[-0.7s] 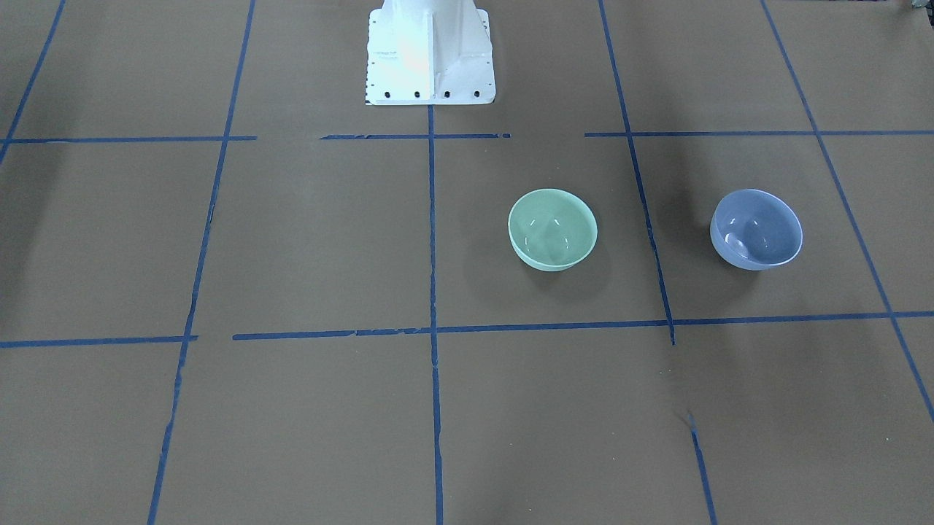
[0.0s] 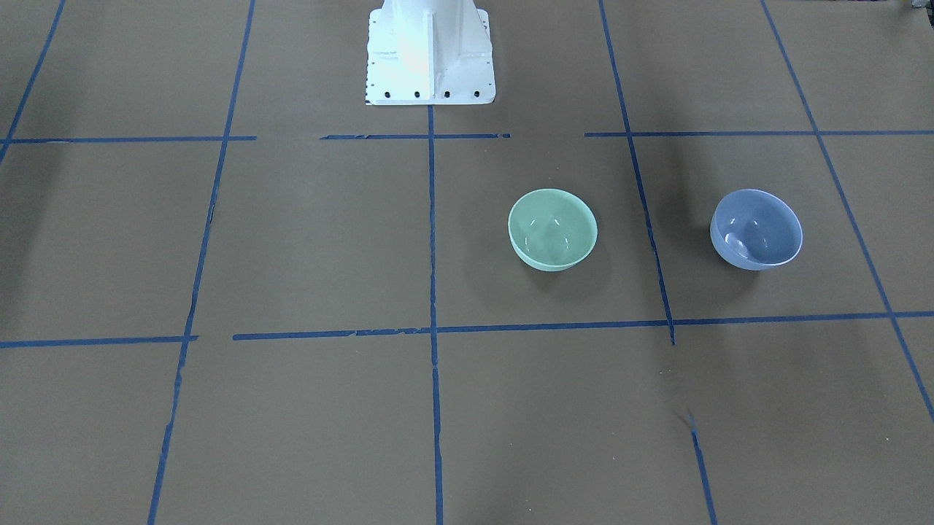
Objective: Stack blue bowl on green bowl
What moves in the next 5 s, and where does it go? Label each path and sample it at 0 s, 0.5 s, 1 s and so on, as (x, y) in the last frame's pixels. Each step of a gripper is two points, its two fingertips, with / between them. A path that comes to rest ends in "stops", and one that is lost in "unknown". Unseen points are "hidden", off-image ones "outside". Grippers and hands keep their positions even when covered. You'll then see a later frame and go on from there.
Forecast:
blue bowl: (756, 229) (756, 229) (756, 229) (756, 229) (756, 232) (756, 234) (777, 215) (814, 180) (773, 166) (672, 169) (593, 177)
robot's left gripper: outside outside outside/(900, 201) (863, 228)/(813, 227) (818, 239)/(776, 238) (798, 241)/(776, 240) (786, 223)/(783, 223) (843, 186)/(840, 186) (855, 150)/(852, 150) (708, 142)/(705, 142) (621, 190)/(618, 190)

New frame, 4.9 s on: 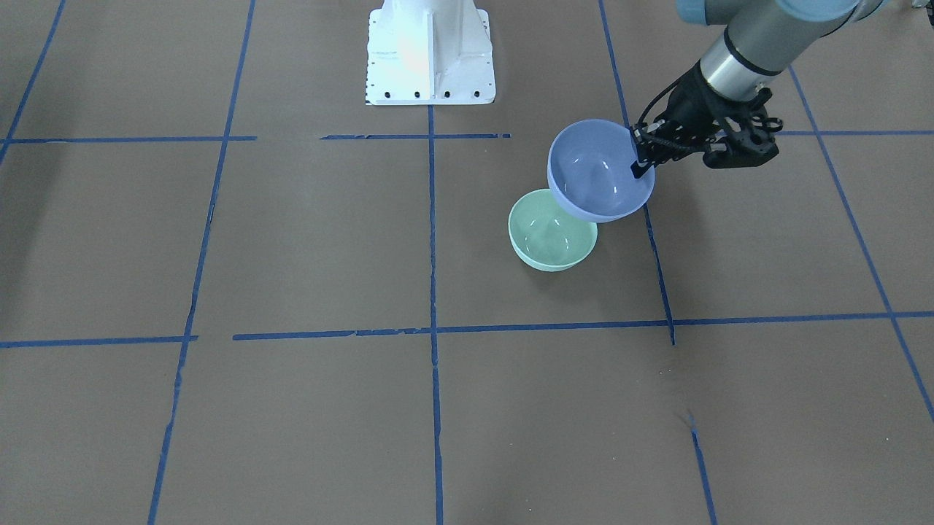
blue bowl: (600, 171) (578, 192) (561, 210) (556, 219) stops
robot's left gripper: (636, 174)/(634, 174) (600, 207)/(598, 207) (597, 208)/(594, 208) (606, 207)/(583, 208) (643, 210)/(595, 206) (802, 224)/(743, 211) outside/(903, 192) outside outside outside outside

